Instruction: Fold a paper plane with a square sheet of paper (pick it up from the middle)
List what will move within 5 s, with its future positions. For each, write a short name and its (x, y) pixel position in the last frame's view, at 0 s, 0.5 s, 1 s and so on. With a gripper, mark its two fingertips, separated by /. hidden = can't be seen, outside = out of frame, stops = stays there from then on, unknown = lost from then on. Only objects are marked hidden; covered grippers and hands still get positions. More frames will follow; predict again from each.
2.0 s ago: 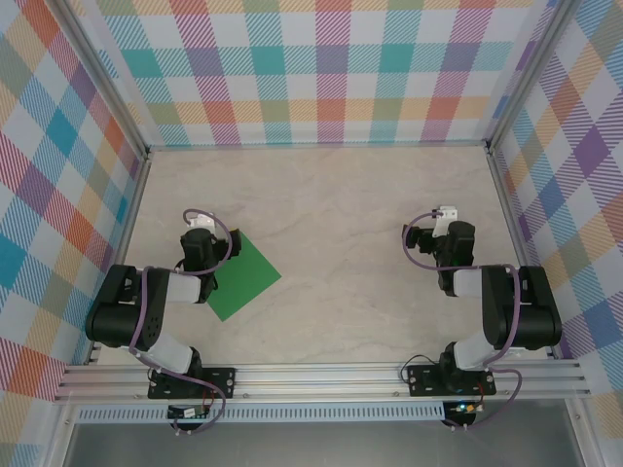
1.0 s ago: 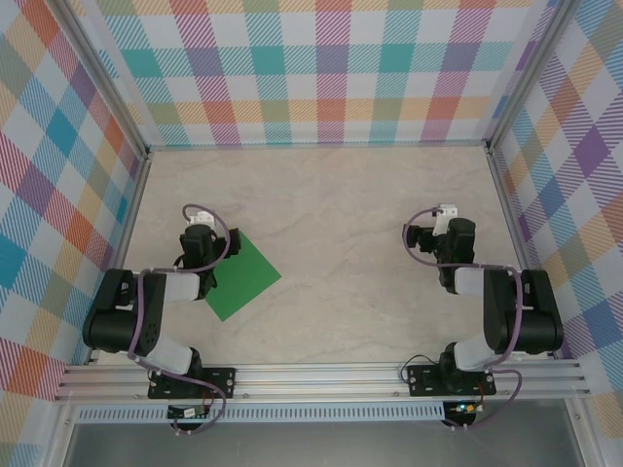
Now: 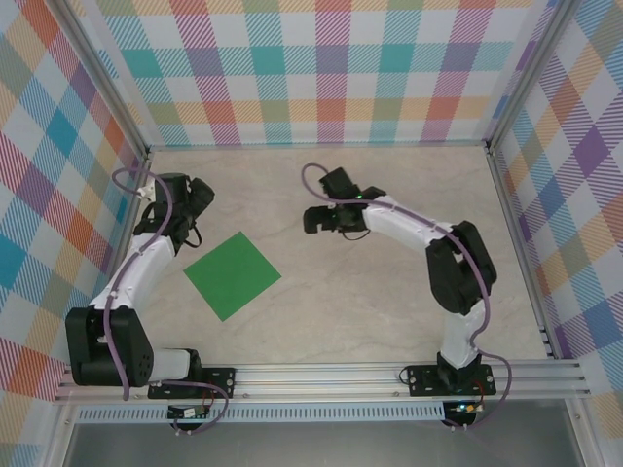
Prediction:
green square sheet of paper: (233, 275) (233, 275) (233, 275) (248, 278) (273, 282) (298, 286) (317, 292) (333, 300) (340, 301) stops
robot's left gripper: (175, 216)/(199, 191) (164, 230)/(188, 202) (159, 234)/(185, 206) (163, 234)/(187, 206) (179, 242)/(201, 215) (185, 246)/(207, 219) (186, 246)/(207, 219) (188, 251)/(210, 224) (194, 251)/(215, 224) (202, 252)/(223, 226) (203, 252)/(224, 227)
robot's right gripper: (311, 225)/(343, 223) (247, 271)/(276, 254) (239, 282)/(267, 263) (256, 283)/(282, 263) (325, 289)/(358, 278) (272, 262)/(301, 257) (266, 276)/(292, 269) (303, 299)/(324, 283) (314, 293)/(349, 292) (315, 302)/(349, 301) (320, 304)/(350, 302)

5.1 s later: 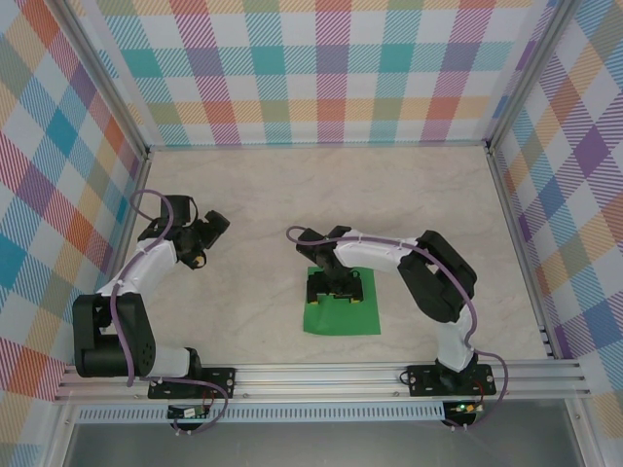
green square sheet of paper: (342, 301) (342, 300) (342, 300) (329, 288) (313, 273) (321, 277) (332, 280) (338, 282) stops
robot's left gripper: (203, 253)/(224, 227) (206, 253)/(228, 228) (221, 260)/(243, 236) (237, 267)/(257, 244) (262, 258)/(275, 239) (278, 265)/(293, 249) (289, 270)/(305, 255) (297, 269)/(311, 256) (307, 267)/(321, 255) stops
robot's right gripper: (320, 303)/(350, 302) (321, 298)/(355, 296) (324, 302)/(355, 300) (328, 293)/(338, 293) (307, 268)/(313, 271) (320, 276)/(332, 279) (331, 280)/(346, 283) (336, 282)/(354, 285) (344, 283)/(360, 286) stops

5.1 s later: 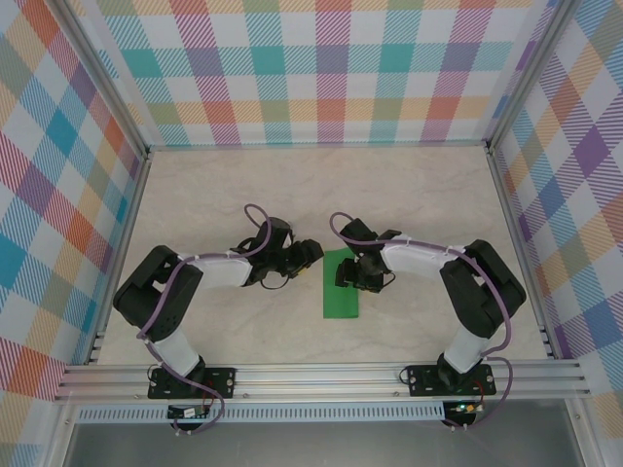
robot's left gripper: (310, 264)/(323, 255) (314, 267)/(324, 259) (314, 267)/(323, 260) (321, 267)/(328, 261) (324, 269)/(329, 265) (326, 267)/(331, 264) (327, 268)/(331, 265) (331, 268)/(334, 266) (328, 275)/(330, 274) stops
robot's right gripper: (343, 287)/(362, 291) (342, 288)/(363, 291) (342, 288)/(363, 291) (341, 288)/(363, 291) (341, 289)/(363, 292) (342, 289)/(363, 292) (342, 289)/(363, 291) (342, 289)/(363, 291) (342, 289)/(363, 291) (336, 269)/(357, 272) (334, 266)/(334, 266)

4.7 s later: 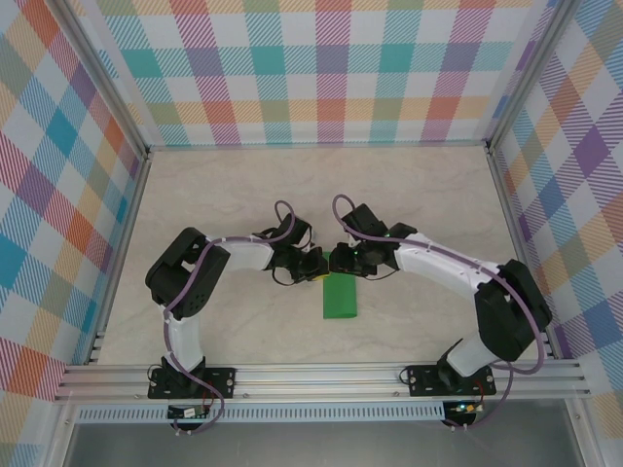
robot's right gripper: (333, 267)/(344, 268) (331, 268)/(331, 268) (333, 269)/(333, 269) (346, 279)/(346, 279) (355, 269)/(355, 269) (345, 273)/(345, 273) (360, 265)/(360, 265) (342, 265)/(342, 265) (360, 248)/(360, 248) (344, 260)/(344, 260) (360, 244)/(360, 244)

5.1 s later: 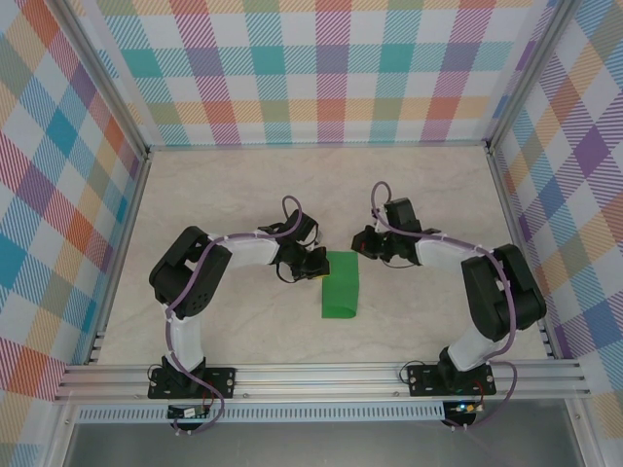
robot's left gripper: (325, 277)/(325, 277) (325, 277)/(325, 277) (325, 277)/(325, 277) (325, 277)/(325, 277) (325, 276)/(325, 276) (325, 276)/(325, 276) (327, 264)/(327, 264) (328, 257)/(328, 257) (334, 269)/(335, 268) (345, 292)/(345, 292) (342, 297)/(342, 297)
robot's right gripper: (351, 247)/(352, 247) (345, 287)/(345, 287) (352, 302)/(352, 302) (353, 297)/(353, 297) (345, 306)/(345, 306) (360, 319)/(360, 319) (344, 265)/(344, 265) (351, 252)/(351, 252) (358, 262)/(358, 262) (348, 275)/(348, 275) (347, 281)/(347, 281)

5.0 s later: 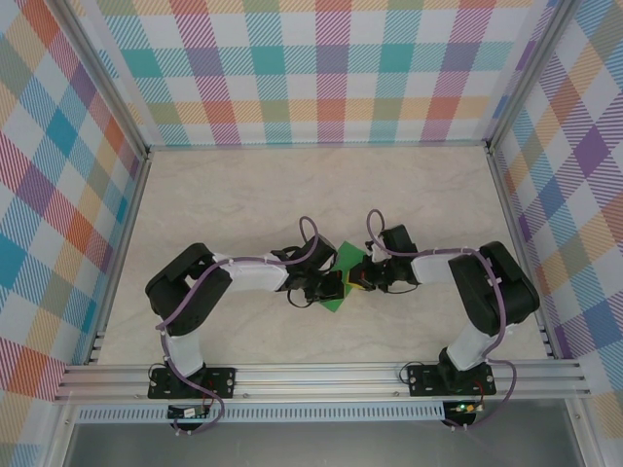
robot's left gripper: (342, 297)/(342, 297) (339, 297)/(339, 297) (338, 297)/(338, 297) (338, 296)/(338, 296) (342, 292)/(342, 292) (346, 293)/(346, 293) (338, 300)/(338, 300) (322, 312)/(322, 312) (276, 258)/(298, 250) (251, 259)/(281, 246) (252, 264)/(281, 249)
robot's right gripper: (347, 281)/(347, 281) (344, 283)/(344, 283) (352, 273)/(352, 273) (370, 246)/(370, 246) (353, 274)/(353, 274) (352, 273)/(352, 273) (351, 273)/(351, 273) (351, 271)/(351, 271) (320, 261)/(324, 262) (310, 287)/(316, 286) (320, 294)/(341, 289)

